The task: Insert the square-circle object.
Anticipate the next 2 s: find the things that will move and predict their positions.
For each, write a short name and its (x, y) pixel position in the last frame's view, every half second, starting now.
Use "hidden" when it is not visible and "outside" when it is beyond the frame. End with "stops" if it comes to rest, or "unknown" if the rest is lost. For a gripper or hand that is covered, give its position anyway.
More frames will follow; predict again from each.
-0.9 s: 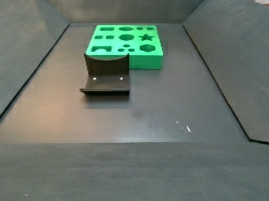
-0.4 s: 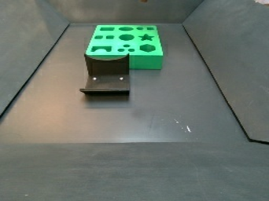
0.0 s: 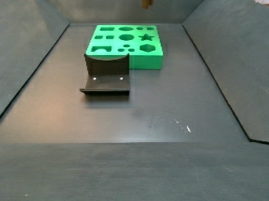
brown square-circle peg: (147, 3) (150, 8) (151, 10) (146, 12) (145, 12)

